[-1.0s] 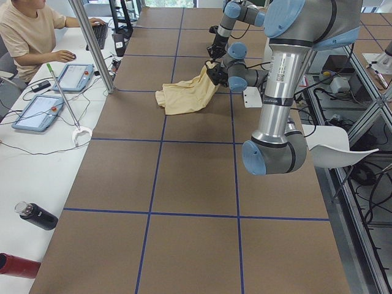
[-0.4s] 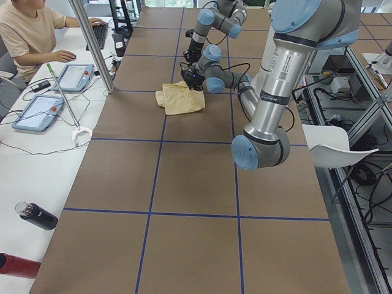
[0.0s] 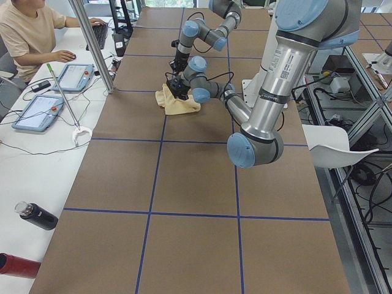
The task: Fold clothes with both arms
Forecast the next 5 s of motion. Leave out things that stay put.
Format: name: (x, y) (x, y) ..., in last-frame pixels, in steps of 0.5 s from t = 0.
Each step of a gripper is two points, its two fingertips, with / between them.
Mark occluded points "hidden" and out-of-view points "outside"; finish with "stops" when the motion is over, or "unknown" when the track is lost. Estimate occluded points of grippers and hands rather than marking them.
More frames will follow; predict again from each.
pale yellow shirt: (178, 99) (174, 98) (170, 97) stops
robot's left gripper: (176, 97)/(176, 97) (164, 105)/(164, 105) (152, 114)/(151, 112) (146, 116)/(144, 112) (144, 118)/(143, 113) (138, 134)/(140, 128) (134, 162)/(141, 152) (146, 184)/(157, 167) (153, 187)/(163, 170) (153, 194)/(164, 177) (155, 194)/(163, 175)
robot's right gripper: (176, 76)/(176, 76) (165, 81)/(165, 81) (152, 81)/(154, 81) (137, 73)/(148, 72) (138, 60)/(148, 56) (147, 36)/(152, 31) (160, 20)/(161, 14) (171, 11)/(171, 6) (181, 12)/(181, 6) (183, 12)/(183, 7) (184, 14)/(184, 9)

